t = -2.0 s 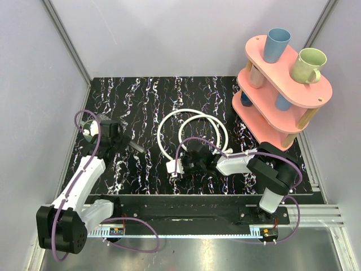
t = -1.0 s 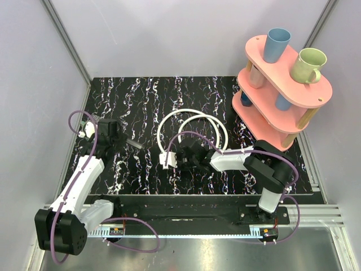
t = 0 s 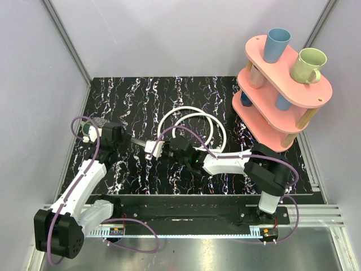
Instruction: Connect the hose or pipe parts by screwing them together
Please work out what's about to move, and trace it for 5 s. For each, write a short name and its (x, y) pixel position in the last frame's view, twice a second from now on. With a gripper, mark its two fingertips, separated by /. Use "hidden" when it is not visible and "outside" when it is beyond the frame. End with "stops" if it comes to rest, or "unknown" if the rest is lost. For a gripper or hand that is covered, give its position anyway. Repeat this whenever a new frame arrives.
grey shower head: (115, 130) (116, 129) (117, 125) (117, 124) (115, 124) (114, 125) (115, 126) (118, 125) (121, 124) (123, 123) (125, 122)
left gripper: (122, 139)/(126, 133) (124, 138)/(127, 132) (127, 137)/(130, 130) (127, 135)/(130, 129) (127, 134)/(129, 128) (127, 135)/(129, 128) (128, 135)/(131, 128) (130, 134)/(133, 127) (134, 134)/(137, 127) (136, 133)/(138, 126) (139, 132)/(141, 124)
right gripper: (157, 154)/(159, 147) (157, 155)/(159, 148) (157, 155)/(159, 149) (154, 151)/(155, 145) (152, 149)/(154, 143) (151, 148)/(153, 141) (153, 146)/(155, 139) (155, 145)/(157, 139) (155, 146)/(157, 141) (157, 145)/(159, 140) (160, 144)/(162, 140)

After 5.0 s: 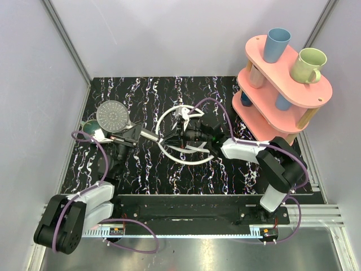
grey shower head: (125, 121) (130, 118) (141, 113) (145, 111) (147, 112) (146, 114) (145, 117) (143, 120) (138, 121) (130, 121) (119, 121)
left gripper: (139, 132)/(142, 124) (143, 129)/(147, 122) (152, 124)/(156, 117) (157, 122)/(161, 117) (158, 122)/(163, 117) (156, 125)/(161, 120) (153, 128)/(158, 123) (150, 131)/(154, 126) (145, 132)/(149, 127) (136, 133)/(141, 128) (126, 134)/(131, 128)
right gripper: (160, 144)/(162, 139) (165, 143)/(167, 138) (170, 141)/(172, 137) (171, 140)/(174, 136) (172, 140)/(175, 137) (171, 143)/(173, 139) (169, 149)/(172, 145) (168, 155)/(170, 150) (166, 160)/(168, 155) stops

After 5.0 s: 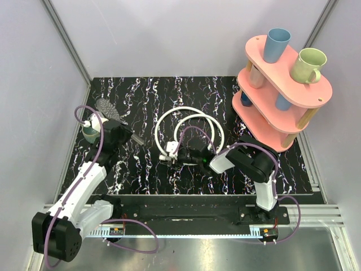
grey shower head: (118, 121) (120, 126) (120, 127) (120, 127) (120, 127) (120, 128) (121, 129) (124, 126) (129, 119) (123, 114) (125, 112)
left gripper: (126, 133)/(131, 128) (126, 138)/(130, 133) (126, 139)/(130, 133) (126, 139)/(130, 133) (126, 139)/(130, 133) (127, 140)/(131, 134) (127, 141)/(131, 135) (132, 138)/(136, 132) (141, 130)/(145, 123) (139, 126)/(142, 117) (140, 125)/(143, 116)
right gripper: (166, 161)/(168, 156) (165, 163)/(166, 157) (163, 164)/(164, 158) (163, 164)/(164, 158) (163, 164)/(164, 158) (163, 164)/(164, 158) (163, 163)/(164, 157) (163, 160)/(165, 154) (160, 154)/(163, 148) (158, 145)/(161, 140) (158, 139)/(161, 134)

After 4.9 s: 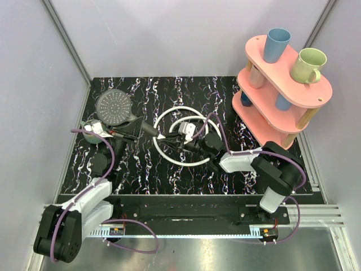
grey shower head: (125, 113) (126, 109) (122, 103) (122, 103) (123, 103) (124, 103) (122, 98) (126, 94) (130, 92) (135, 94) (139, 98)
left gripper: (139, 125)/(143, 116) (140, 121)/(144, 112) (138, 114)/(142, 106) (138, 114)/(142, 105) (139, 114)/(143, 105) (140, 114)/(143, 105) (139, 109)/(142, 100) (143, 106)/(147, 98) (147, 105)/(151, 98) (151, 107)/(156, 101) (153, 110)/(159, 104)
right gripper: (157, 140)/(161, 134) (159, 137)/(162, 131) (158, 129)/(161, 124) (158, 129)/(161, 124) (159, 129)/(162, 124) (160, 129)/(163, 124) (159, 123)/(162, 118) (162, 122)/(166, 117) (166, 122)/(170, 117) (170, 125)/(173, 120) (170, 129)/(173, 124)

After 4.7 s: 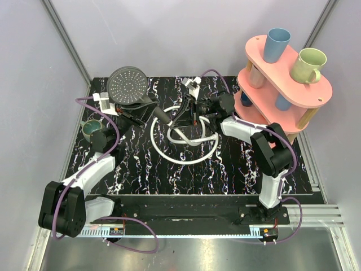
grey shower head: (137, 95) (141, 100) (144, 107) (146, 113) (146, 113) (146, 113) (145, 114) (144, 114) (143, 114) (145, 115) (141, 113)
left gripper: (153, 108)/(159, 102) (153, 113)/(159, 107) (154, 118)/(159, 113) (154, 124)/(159, 120) (153, 125)/(159, 120) (153, 125)/(159, 120) (153, 125)/(159, 120) (153, 125)/(158, 120) (153, 126)/(158, 121) (154, 127)/(159, 121) (152, 125)/(156, 119)
right gripper: (171, 126)/(174, 121) (170, 132)/(172, 126) (170, 132)/(172, 127) (173, 128)/(176, 122) (173, 133)/(176, 127) (166, 145)/(170, 140) (161, 149)/(166, 144) (161, 148)/(165, 143) (165, 144)/(169, 139) (169, 138)/(173, 129) (168, 138)/(172, 128)

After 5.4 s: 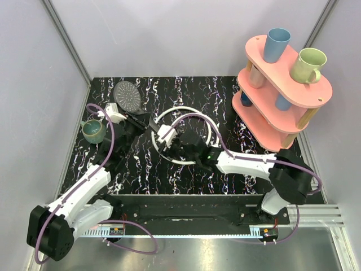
grey shower head: (135, 107) (132, 111) (136, 115) (139, 118) (134, 111) (127, 113) (124, 117) (126, 117) (127, 114) (125, 107) (125, 110)
left gripper: (146, 120)/(151, 114) (143, 125)/(148, 119) (148, 126)/(153, 119) (151, 129)/(155, 122) (144, 123)/(148, 116) (136, 125)/(141, 118) (134, 129)/(139, 122) (139, 129)/(143, 120) (140, 127)/(144, 119) (136, 120)/(141, 113) (138, 123)/(143, 116)
right gripper: (161, 150)/(164, 142) (158, 148)/(162, 141) (164, 146)/(168, 138) (170, 139)/(174, 130) (167, 142)/(172, 132) (156, 151)/(159, 142) (152, 148)/(155, 140) (156, 142)/(159, 134) (158, 143)/(160, 134) (153, 150)/(157, 139) (154, 147)/(158, 138)

